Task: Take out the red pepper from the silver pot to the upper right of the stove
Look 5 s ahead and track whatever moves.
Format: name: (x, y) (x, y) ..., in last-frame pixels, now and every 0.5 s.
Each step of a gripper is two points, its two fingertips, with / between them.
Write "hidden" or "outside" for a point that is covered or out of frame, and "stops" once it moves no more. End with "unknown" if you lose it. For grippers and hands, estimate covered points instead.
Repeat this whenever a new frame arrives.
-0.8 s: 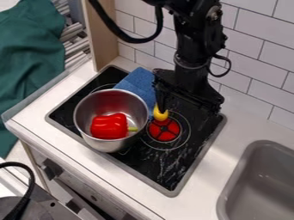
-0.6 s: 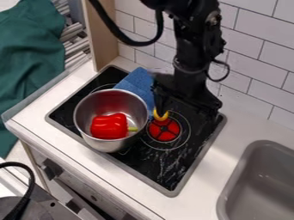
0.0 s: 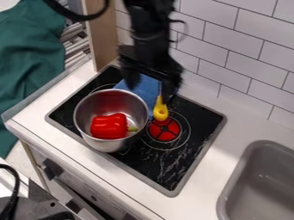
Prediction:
red bell pepper: (110, 126) (110, 126) (110, 126) (110, 126) (110, 126) (111, 126) (112, 127) (114, 126) (130, 100) (176, 99) (202, 112)
black robot gripper: (131, 89)/(167, 103) (102, 92)/(132, 104) (91, 100)/(118, 113) (81, 108)/(106, 121) (81, 115)/(105, 128) (90, 121)/(116, 134) (97, 122)/(124, 134) (104, 123)/(130, 133) (117, 96)/(146, 107) (161, 94)/(194, 107) (186, 109)/(221, 119)

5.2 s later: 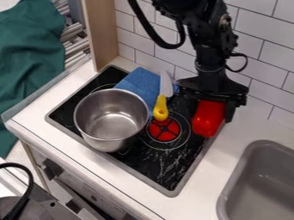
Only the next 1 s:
red bell pepper: (209, 117) (209, 122) (209, 127)
black robot gripper: (192, 114)/(228, 123) (191, 122)/(226, 132) (191, 116)/(228, 126)

